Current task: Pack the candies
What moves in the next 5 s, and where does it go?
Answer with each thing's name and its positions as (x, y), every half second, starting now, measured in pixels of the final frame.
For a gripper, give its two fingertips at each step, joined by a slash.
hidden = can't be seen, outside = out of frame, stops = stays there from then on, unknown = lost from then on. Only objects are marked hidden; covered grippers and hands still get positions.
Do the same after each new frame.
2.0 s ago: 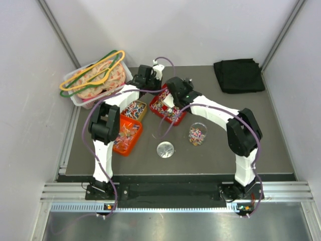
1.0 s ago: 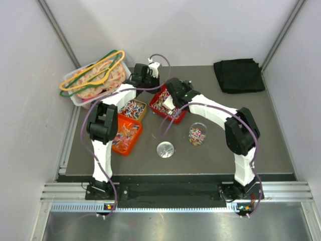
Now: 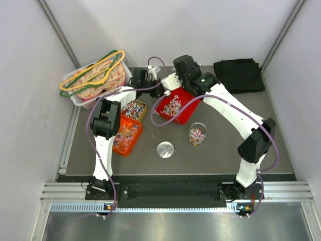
red candy tray: (178, 104) (178, 101) (178, 102) (177, 103) (175, 102) (174, 101) (170, 99) (168, 99) (168, 101) (168, 103) (167, 105)
metal scoop: (182, 69) (181, 69) (181, 69) (183, 69) (185, 69) (185, 72) (185, 80) (182, 86) (179, 90) (176, 95) hidden
robot's left gripper: (169, 96)/(169, 96) (171, 95)/(171, 95) (173, 93)/(173, 93) (164, 93)/(165, 93) (167, 87)/(167, 87) (162, 90)/(162, 90) (157, 91)/(158, 91) (158, 91)/(158, 91) (156, 91)/(157, 91) (156, 92)/(157, 92) (155, 95)/(155, 95)
robot's right gripper: (196, 64)/(195, 63) (196, 65)/(195, 64) (196, 65)/(195, 64) (196, 64)/(196, 63) (197, 64)/(196, 63) (197, 64)/(196, 63) (196, 82)/(196, 81) (188, 78)/(187, 77) (185, 84)/(184, 83) (182, 91)/(181, 91) (180, 97)/(180, 96)

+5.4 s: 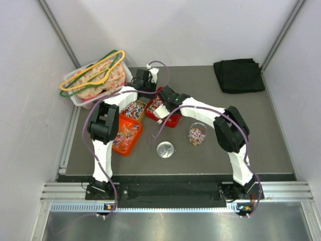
robot's right gripper: (179, 97)/(179, 97) (176, 102)/(176, 101) (179, 107)/(178, 106) (178, 110)/(178, 109) (178, 111)/(178, 110) (177, 113)/(177, 112) (176, 114)/(176, 113) (174, 115)/(174, 114) (172, 113)/(172, 112) (172, 112)/(172, 111) (175, 110)/(175, 109)

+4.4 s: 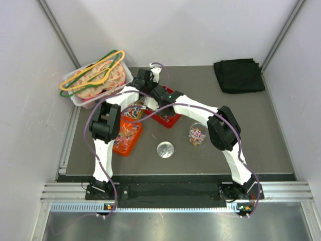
metal scoop: hidden hidden (165, 107) (166, 107) (170, 105) (178, 104) (182, 106) (184, 103) (190, 103) (198, 108) (204, 115)
robot's right gripper: (171, 112)/(172, 111) (175, 110)/(175, 110) (178, 110)/(178, 109) (182, 111)/(182, 110) (185, 110)/(185, 109) (192, 109)/(193, 108) (194, 110)/(194, 109) (193, 108)/(194, 107) (201, 109)/(201, 109) (208, 114)/(209, 113) (215, 121)/(215, 120)

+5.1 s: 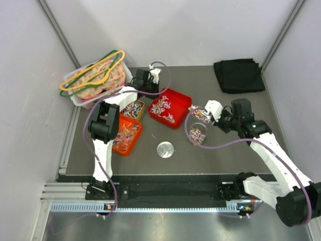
metal scoop: (205, 116) (211, 126) (214, 134) (213, 133) (211, 131) (209, 131) (207, 130) (205, 130) (203, 129) (203, 127) (206, 120)
robot's left gripper: (159, 97)/(159, 97) (157, 97)/(158, 97) (157, 97)/(157, 97) (156, 96)/(156, 97) (153, 97)/(153, 97) (153, 97)/(153, 97) (152, 96)/(154, 96) (151, 90)/(157, 91) (150, 89)/(156, 90) (147, 87)/(158, 90) (145, 85)/(157, 88)
robot's right gripper: (216, 122)/(216, 122) (223, 131)/(223, 130) (229, 138)/(229, 137) (232, 137)/(232, 136) (229, 131)/(229, 130) (229, 130)/(229, 129) (228, 128)/(228, 127) (225, 127)/(225, 126) (221, 120)/(221, 119) (222, 119)/(222, 117) (225, 111)/(225, 110)

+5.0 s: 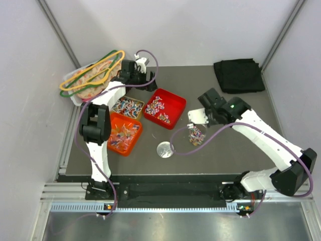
metal scoop: (205, 121) (225, 102) (225, 113) (229, 117) stops
round silver jar lid: (165, 150) (165, 150) (165, 150) (165, 150) (165, 150) (165, 150) (165, 150) hidden hidden hidden (165, 107)
robot's left gripper: (145, 85)/(157, 88) (140, 86)/(153, 93) (143, 99)/(153, 110) (152, 104)/(160, 116) (148, 102)/(157, 113) (120, 96)/(132, 100) (118, 95)/(130, 99) (117, 100)/(129, 103) (117, 100)/(128, 103) (122, 103)/(132, 106) (133, 106)/(135, 115)
robot's right gripper: (224, 112)/(224, 111) (238, 105)/(238, 105) (235, 119)/(235, 118) (232, 124)/(234, 121) (231, 119)/(238, 110) (195, 135)/(195, 122) (177, 149)/(173, 139) (167, 158)/(165, 154) (164, 159)/(163, 157) (162, 152)/(162, 152) (171, 121)/(171, 121)

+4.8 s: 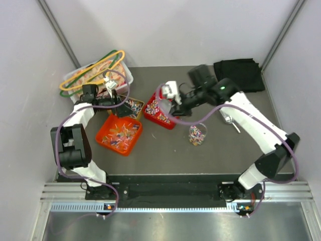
round silver jar lid: (166, 106) (164, 110) (163, 113) (161, 115) (161, 111) (162, 110) (161, 111) (162, 110) (164, 109) (168, 105) (176, 105)
robot's left gripper: (131, 107)/(135, 112) (146, 111)/(145, 124) (159, 108)/(155, 123) (160, 106)/(157, 115) (161, 108)/(159, 114) (160, 109)/(159, 113) (160, 110)/(159, 112) (160, 110)/(160, 112) (161, 111)/(161, 112) (167, 103)/(166, 105) (177, 103)/(176, 105)
robot's right gripper: (168, 117)/(168, 117) (167, 124)/(167, 124) (165, 117)/(165, 117) (164, 116)/(164, 116) (164, 110)/(164, 110) (166, 107)/(166, 107) (165, 104)/(165, 104) (169, 100)/(169, 100) (179, 90)/(177, 90) (189, 71)/(184, 67) (204, 40)/(206, 27)

